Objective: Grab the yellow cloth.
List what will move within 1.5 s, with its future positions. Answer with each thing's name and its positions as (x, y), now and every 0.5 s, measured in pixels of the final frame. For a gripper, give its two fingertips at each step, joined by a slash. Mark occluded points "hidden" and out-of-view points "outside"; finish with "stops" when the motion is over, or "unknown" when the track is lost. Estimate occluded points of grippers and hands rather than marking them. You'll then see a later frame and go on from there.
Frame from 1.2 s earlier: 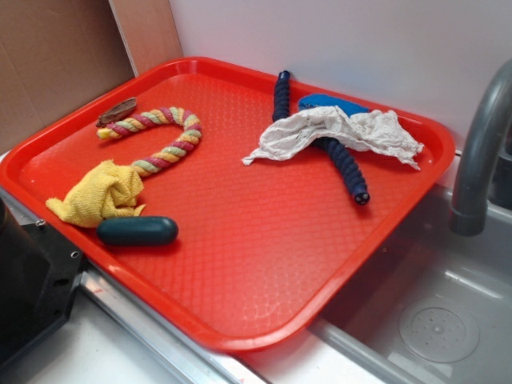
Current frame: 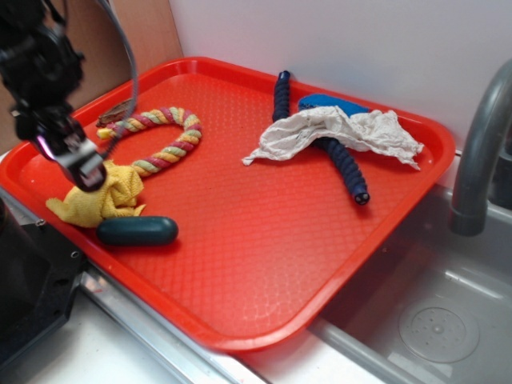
yellow cloth: (98, 194) (95, 199) (77, 189) (42, 110)
dark green toy cucumber: (137, 230) (134, 241) (134, 250) (136, 247)
robot's right gripper: (72, 160)/(102, 182) (117, 200)/(145, 224) (104, 185)/(119, 197) (71, 76)/(86, 80)

